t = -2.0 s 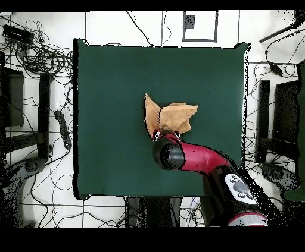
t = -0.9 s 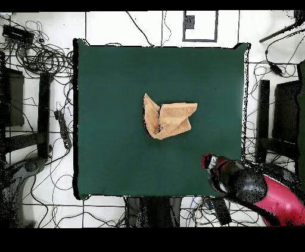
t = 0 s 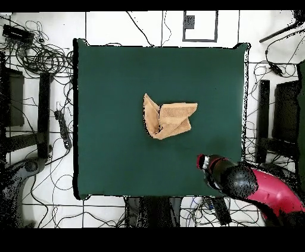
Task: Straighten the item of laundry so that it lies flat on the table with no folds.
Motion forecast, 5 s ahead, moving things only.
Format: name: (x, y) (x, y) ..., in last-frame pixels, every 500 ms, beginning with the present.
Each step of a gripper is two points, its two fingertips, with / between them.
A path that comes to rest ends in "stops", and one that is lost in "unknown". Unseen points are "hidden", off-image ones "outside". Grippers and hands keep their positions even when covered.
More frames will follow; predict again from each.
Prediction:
gripper: (203, 157)/(212, 159) (177, 150)/(186, 150) (155, 149)/(164, 149) (143, 151)/(152, 151) (145, 150)/(153, 151) (150, 147)/(158, 148) (149, 160)/(158, 160) (145, 175)/(154, 175) (144, 182)/(153, 182) (148, 170)/(157, 171) (156, 150)/(165, 151)

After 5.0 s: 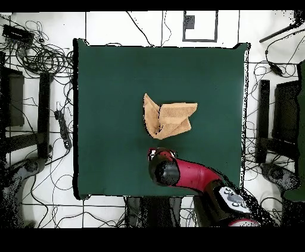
gripper: (156, 150)/(165, 151) (159, 142)/(168, 143) (158, 139)/(167, 140) (159, 137)/(167, 139) (162, 134)/(170, 136) (166, 130)/(176, 132) (167, 125)/(177, 128) (157, 121)/(168, 123) (153, 117)/(163, 119) stops

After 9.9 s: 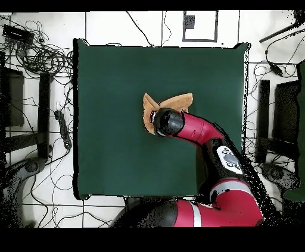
orange towel: (167, 114) (167, 114) (167, 114) (169, 116) (173, 119) (175, 122) (172, 124) stops
gripper: (158, 118)/(164, 119) (161, 118)/(161, 118) (161, 119)/(161, 119) (164, 120)/(164, 120) (177, 124)/(177, 124) (182, 129)/(182, 129) (171, 127)/(181, 129) (171, 127)/(181, 129) (177, 127)/(187, 130) (162, 125)/(172, 127) (154, 130)/(163, 131)

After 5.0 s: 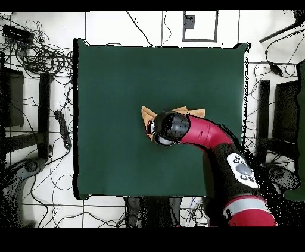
orange towel: (172, 124) (172, 125) (173, 125) (174, 126) (174, 126) (174, 126) (175, 126) (175, 126) (175, 126) (176, 126) (180, 129)
gripper: (153, 130)/(163, 131) (154, 130)/(163, 132) (156, 130)/(165, 131) (156, 130)/(165, 131) (157, 129)/(165, 131) (157, 129)/(165, 131) (164, 131)/(166, 131) (165, 131)/(165, 131) (165, 131)/(165, 131) (167, 131)/(167, 131) (182, 134)/(182, 134)

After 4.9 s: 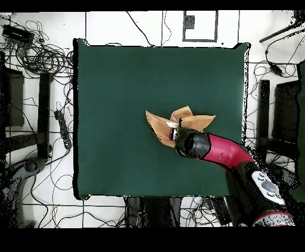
orange towel: (180, 128) (182, 131) (182, 132) (182, 132) (183, 133) stops
gripper: (179, 134)/(179, 134) (188, 137)/(188, 137) (187, 138)/(187, 138) (187, 139)/(187, 139) (191, 141)/(191, 141) (204, 151)/(204, 151) (213, 158)/(213, 158) (208, 157)/(208, 157) (201, 159)/(201, 159) (204, 174)/(204, 174) (195, 168)/(195, 168)

